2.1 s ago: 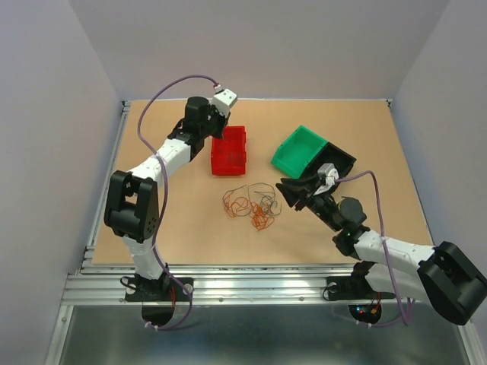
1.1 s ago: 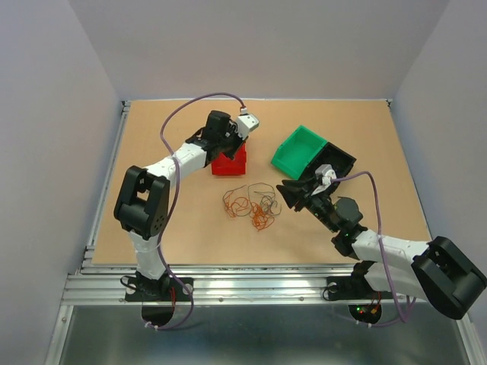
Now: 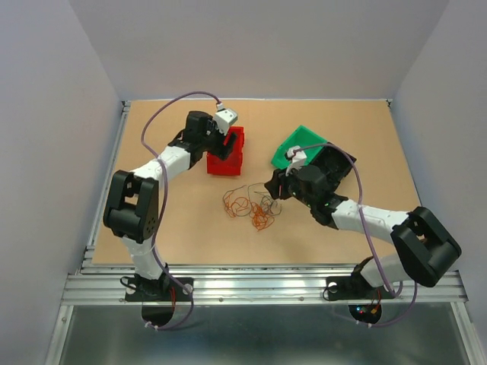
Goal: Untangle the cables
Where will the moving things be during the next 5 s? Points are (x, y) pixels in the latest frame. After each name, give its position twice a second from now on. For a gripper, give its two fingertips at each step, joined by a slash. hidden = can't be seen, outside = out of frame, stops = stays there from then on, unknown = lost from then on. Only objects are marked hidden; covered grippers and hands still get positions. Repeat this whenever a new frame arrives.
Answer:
thin gray cable: (256, 196) (256, 196) (256, 196) (254, 193) (247, 181) (245, 176) (242, 178) (242, 179) (241, 181) (240, 179) (234, 168)
thin gray cable: (263, 197) (263, 197) (263, 197) (261, 195) (251, 184) (248, 182) (245, 185) (244, 186) (246, 185) (262, 185) (280, 192)
robot's left gripper: (219, 139)/(233, 150) (242, 144)/(256, 164) (264, 177)/(271, 200) (267, 191)/(267, 191) (249, 149)/(249, 149) (244, 150)/(244, 150) (245, 151)/(245, 151) (248, 155)/(248, 155) (249, 158)/(249, 158) (246, 155)/(246, 155) (230, 140)/(230, 140)
robot's right gripper: (265, 183)/(275, 179) (286, 177)/(306, 175) (308, 173)/(330, 177) (315, 174)/(337, 180) (295, 181)/(316, 179) (268, 195)/(283, 183) (248, 195)/(260, 184) (241, 189)/(252, 180) (245, 169)/(255, 162) (273, 155)/(273, 155) (305, 165)/(305, 165)

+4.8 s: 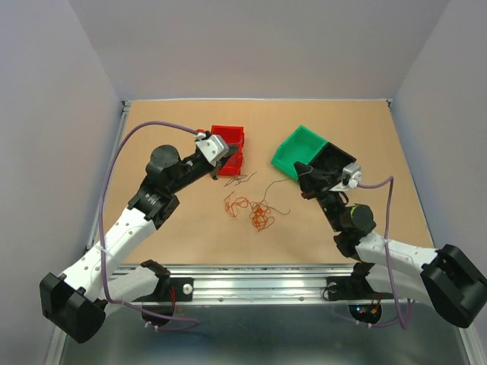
thin gray cable: (238, 176) (228, 156) (234, 150) (226, 153) stops
thin gray cable: (280, 190) (281, 195) (278, 198) (278, 197) (278, 197) (278, 197) (278, 197) (279, 197) (280, 197) (279, 194) (267, 184)
robot's left gripper: (238, 147)/(238, 147) (224, 133)/(224, 133) (225, 126)/(225, 126) (210, 121)/(210, 121) (218, 127)/(218, 127) (233, 140)/(233, 140) (220, 144)/(230, 151) (231, 138)/(244, 159) (259, 181)/(260, 205) (262, 197)/(262, 197) (256, 168)/(256, 168)
robot's right gripper: (296, 161)/(296, 161) (293, 174)/(293, 174) (287, 177)/(287, 177) (288, 176)/(288, 176) (289, 175)/(289, 175) (290, 175)/(290, 175) (288, 176)/(288, 176) (294, 173)/(294, 173) (298, 174)/(298, 174) (298, 173)/(298, 173) (288, 172)/(288, 172)

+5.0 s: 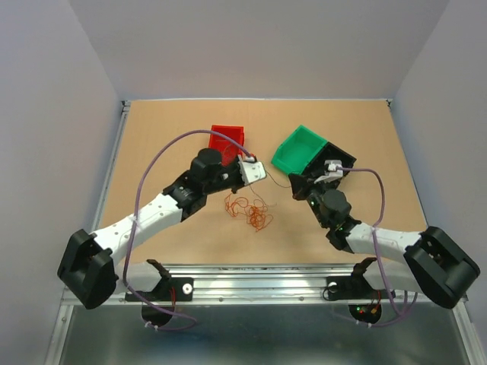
thin gray cable: (269, 186) (247, 167) (238, 159) (234, 155) (227, 149) (221, 142) (220, 144) (223, 148) (227, 152) stops
robot's left gripper: (257, 171)/(257, 171) (230, 147)/(230, 147) (226, 141)/(226, 141) (214, 135)/(214, 135) (206, 133)/(206, 133) (196, 127)/(196, 127) (196, 130)/(196, 130) (210, 133)/(210, 133) (223, 139)/(223, 139) (228, 153)/(228, 153) (221, 147)/(227, 150)
robot's right gripper: (290, 173)/(290, 173) (259, 169)/(259, 169) (253, 171)/(262, 170) (256, 170)/(271, 168) (258, 169)/(274, 167) (261, 169)/(277, 167) stops

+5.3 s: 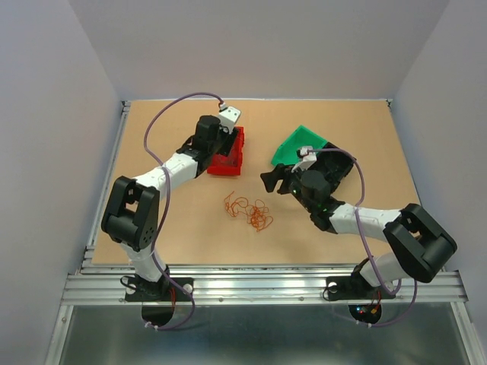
long orange cable: (258, 214) (258, 214) (258, 214) (256, 210) (256, 207) (262, 200) (268, 183) (261, 165) (256, 158) (259, 145) (275, 115)
short orange cable: (261, 218) (261, 218) (261, 218) (259, 217) (259, 216) (262, 212) (268, 196) (265, 182) (260, 183) (262, 175) (264, 169)
robot's left gripper: (216, 136)/(229, 143) (213, 137)/(231, 149) (220, 140)/(237, 154) (240, 153)/(250, 173) (254, 176)/(257, 198) (251, 171)/(256, 192) (238, 152)/(248, 173) (242, 160)/(250, 179) (251, 160)/(257, 174) (260, 177)/(260, 178) (263, 172)/(263, 172)
robot's right gripper: (262, 173)/(278, 171) (258, 194)/(275, 188) (254, 207)/(261, 201) (255, 193)/(255, 193) (256, 188)/(256, 188) (269, 181)/(269, 181) (281, 162)/(281, 162) (270, 143)/(270, 143) (259, 135)/(259, 135) (260, 116)/(260, 116) (283, 95)/(283, 95)

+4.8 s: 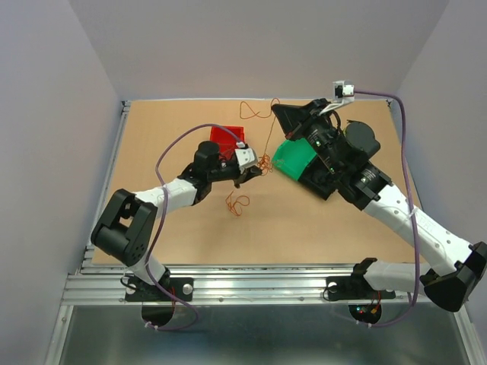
long orange cable: (263, 131) (294, 93) (378, 95) (323, 115) (274, 119) (251, 127) (259, 123) (286, 116) (313, 124) (293, 141) (377, 169)
short orange cable: (264, 166) (263, 174) (245, 160) (246, 191) stops
robot's left gripper: (262, 172)/(262, 172) (259, 180)/(259, 180) (237, 158)/(237, 158) (247, 161)/(253, 179) (245, 159)/(253, 181) (243, 160)/(250, 181) (249, 164)/(249, 164) (246, 161)/(246, 161) (235, 141)/(235, 141) (200, 128)/(212, 136) (169, 122)/(186, 125)
robot's right gripper: (274, 103)/(274, 103) (316, 64)/(316, 64) (405, 60)/(405, 60) (346, 80)/(346, 80) (281, 91)/(281, 91) (260, 98)/(260, 98) (251, 102)/(251, 102) (325, 83)/(325, 83) (371, 108)/(371, 108) (365, 138)/(365, 138) (415, 150)/(415, 150)

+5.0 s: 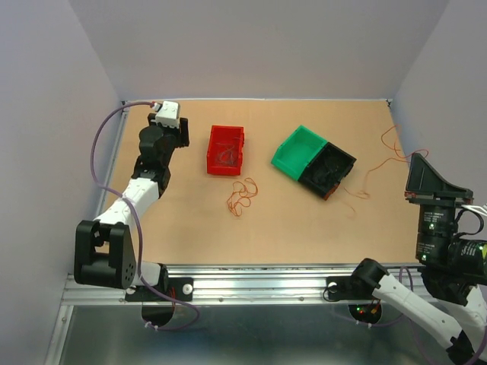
long orange cable: (377, 169) (343, 178) (299, 135) (306, 114) (314, 103) (315, 99) (318, 98) (319, 104) (319, 111) (319, 110) (317, 95)
robot's left gripper: (169, 122)/(186, 125) (192, 129)/(209, 140) (199, 132)/(215, 145) (199, 132)/(215, 145) (202, 133)/(218, 147) (241, 141)/(253, 158) (275, 142)/(285, 160) (294, 153)/(302, 168) (300, 160)/(300, 160) (301, 143)/(301, 143) (299, 119)/(299, 119)
robot's right gripper: (415, 150)/(415, 150) (354, 133)/(354, 133) (321, 78)/(321, 78) (324, 49)/(324, 49) (340, 31)/(340, 31) (341, 28)/(341, 28) (350, 26)/(350, 26) (349, 28)/(349, 28) (344, 36)/(344, 36) (337, 53)/(337, 53) (334, 68)/(334, 68)

